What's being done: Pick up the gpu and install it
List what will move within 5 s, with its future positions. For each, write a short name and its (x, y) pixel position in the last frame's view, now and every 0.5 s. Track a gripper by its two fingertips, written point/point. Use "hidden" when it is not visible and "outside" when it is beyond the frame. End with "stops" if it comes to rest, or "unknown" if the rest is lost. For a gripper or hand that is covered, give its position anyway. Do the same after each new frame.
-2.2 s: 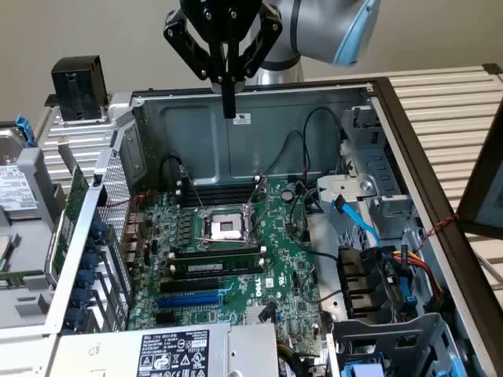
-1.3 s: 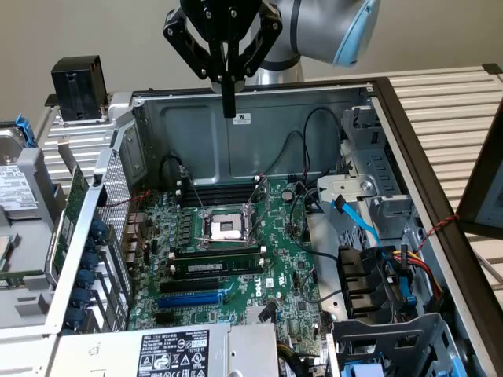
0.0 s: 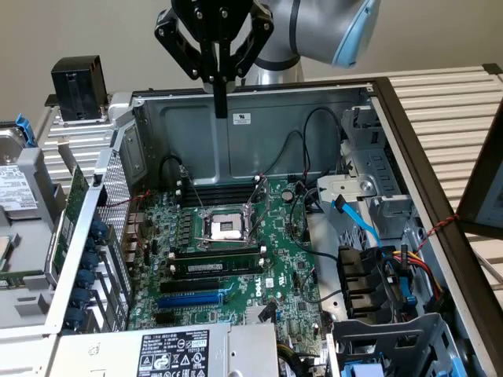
black two-finger gripper: (219, 118)/(225, 118) (200, 119)/(206, 119) (182, 119)/(188, 119) (161, 120)/(168, 120) (141, 121)/(148, 121) (122, 123)/(129, 123) (106, 123)/(113, 123) (88, 124)/(94, 124) (71, 126)/(77, 126) (66, 126)/(72, 125) (60, 126)/(67, 125)

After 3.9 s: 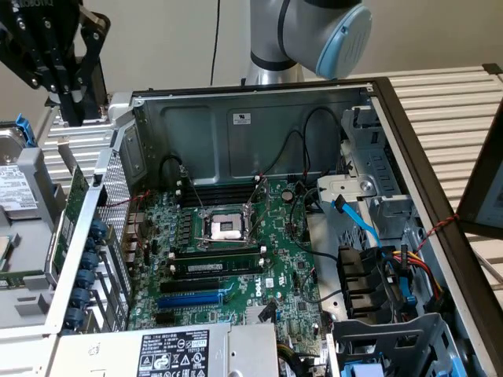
black two-finger gripper: (72, 126)/(79, 126) (67, 126)/(73, 125) (61, 126)/(68, 125) (56, 126)/(62, 125) (51, 126)/(57, 125) (47, 124)/(54, 123) (46, 122)/(52, 121) (42, 122)/(49, 121) (41, 122)/(46, 121) (21, 124)/(27, 122) (9, 126)/(14, 124)

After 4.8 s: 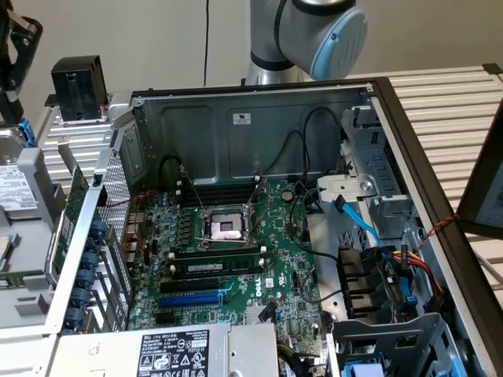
black two-finger gripper: (9, 125)/(16, 123) (7, 127)/(12, 125) (5, 129)/(9, 127) (3, 131)/(5, 129) (1, 133)/(1, 131) outside outside outside outside outside outside

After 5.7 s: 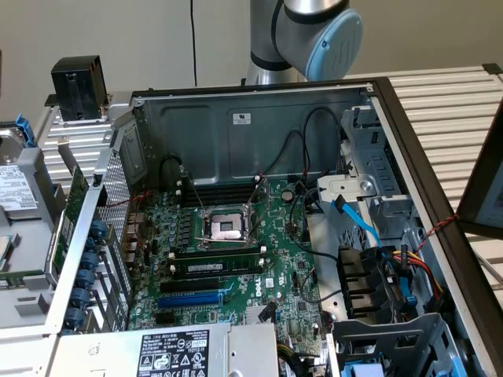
black two-finger gripper: (0, 148)/(0, 144) (0, 156)/(4, 152) (0, 163)/(6, 159) (0, 172)/(7, 167) (0, 180)/(7, 175) (0, 188)/(7, 183) (2, 190)/(13, 186) (4, 193)/(20, 188) (5, 196)/(26, 191) (7, 198)/(32, 194) (10, 202)/(37, 197)

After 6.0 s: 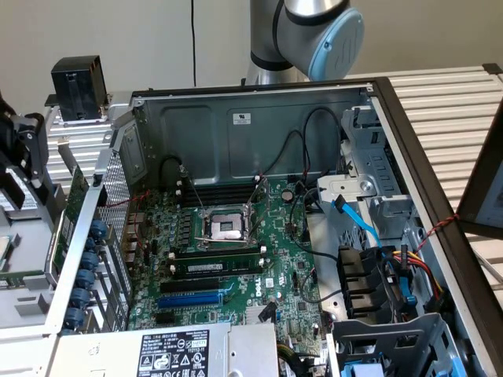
black two-finger gripper: (19, 209)/(44, 204) (23, 213)/(48, 208) (25, 221)/(49, 216) (25, 232)/(49, 227) (28, 235)/(53, 230) (30, 239)/(56, 234) (32, 242)/(60, 237) (36, 241)/(63, 236) (40, 240)/(67, 233) (42, 235)/(69, 230) (43, 233)/(70, 229)

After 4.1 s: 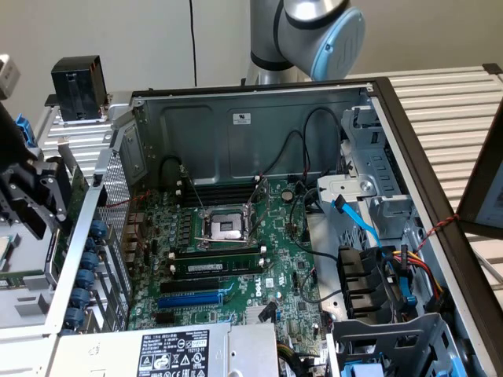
black two-finger gripper: (41, 239)/(68, 232) (43, 234)/(69, 229) (43, 234)/(70, 229) (43, 235)/(70, 230) (44, 236)/(70, 230) (47, 235)/(70, 229) (50, 234)/(69, 229) (51, 236)/(68, 232) (52, 239)/(67, 234) stops

